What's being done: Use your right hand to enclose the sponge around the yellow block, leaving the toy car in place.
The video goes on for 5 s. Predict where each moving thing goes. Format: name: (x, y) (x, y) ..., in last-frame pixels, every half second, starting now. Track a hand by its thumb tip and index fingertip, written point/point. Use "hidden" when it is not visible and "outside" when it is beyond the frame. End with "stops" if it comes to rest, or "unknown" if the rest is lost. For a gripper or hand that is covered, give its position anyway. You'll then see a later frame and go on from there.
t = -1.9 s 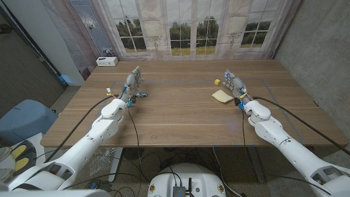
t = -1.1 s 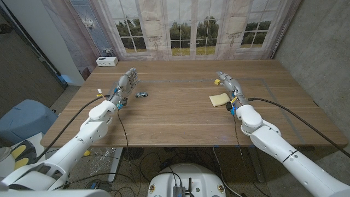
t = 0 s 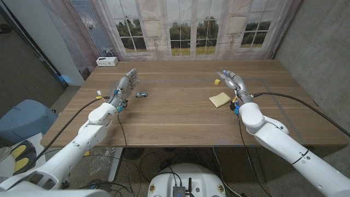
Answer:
right robot hand: (217, 72)/(224, 71) (215, 75)/(224, 72) (215, 79)/(223, 75) (215, 82)/(222, 77) (215, 84)/(222, 78) (214, 87)/(221, 81) (213, 89)/(222, 82) (213, 91)/(222, 85) (212, 93)/(222, 87) (212, 94)/(222, 89) (211, 96)/(222, 91)

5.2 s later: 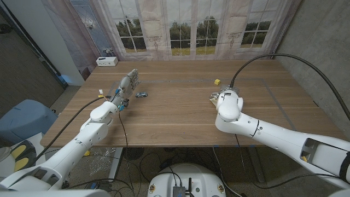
pale yellow sponge: (220, 100) (220, 100) (220, 100) (220, 100) (219, 100) (219, 100) (219, 100) hidden hidden (225, 91) (223, 88)
right robot hand: (210, 97)/(221, 92) (209, 99)/(221, 94) (210, 101)/(221, 95) (210, 102)/(221, 96) (208, 102)/(219, 95) (208, 100)/(220, 94) (209, 102)/(221, 96) (212, 102)/(223, 95) (216, 98)/(226, 93) (217, 94)/(227, 88) (215, 89)/(225, 82)

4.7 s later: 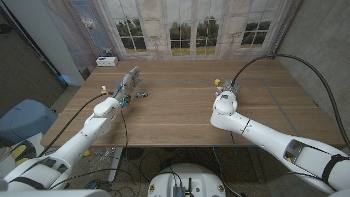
pale yellow sponge: (225, 91) (222, 85) (220, 80) (218, 76) (218, 77) hidden hidden hidden (220, 81) stops
right robot hand: (217, 92)/(226, 86) (214, 87)/(223, 80) (212, 82)/(221, 74) (210, 78)/(219, 70) (209, 78)/(218, 71) (211, 79)/(219, 72) (212, 81)/(219, 74) (214, 82)/(221, 76) (212, 82)/(222, 75) (211, 80)/(221, 74) (214, 79)/(224, 72)

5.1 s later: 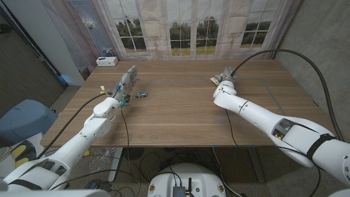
right robot hand: (215, 78)/(224, 72) (215, 80)/(224, 73) (216, 82)/(224, 75) (216, 84)/(224, 77) (217, 85)/(223, 78) (216, 85)/(222, 77) (215, 85)/(221, 76) (215, 85)/(221, 76) (216, 83)/(222, 74) (217, 80)/(224, 73) (218, 78)/(225, 73)

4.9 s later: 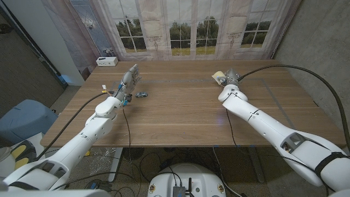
pale yellow sponge: (220, 78) (220, 76) (221, 75) (222, 74) (221, 71) (221, 69) stops
left robot hand: (135, 68)/(137, 64) (135, 68)/(137, 64) (135, 68)/(137, 64) (135, 68)/(137, 65) (134, 69)/(136, 65) (133, 69)/(135, 65) (132, 69)/(135, 66) (131, 70)/(134, 66) (130, 70)/(133, 67) (129, 72)/(132, 68) (129, 73)/(132, 69)
right robot hand: (218, 78)/(225, 73) (218, 76)/(225, 73) (219, 75)/(226, 73) (220, 73)/(226, 72) (219, 71)/(225, 71) (218, 68)/(224, 70) stops

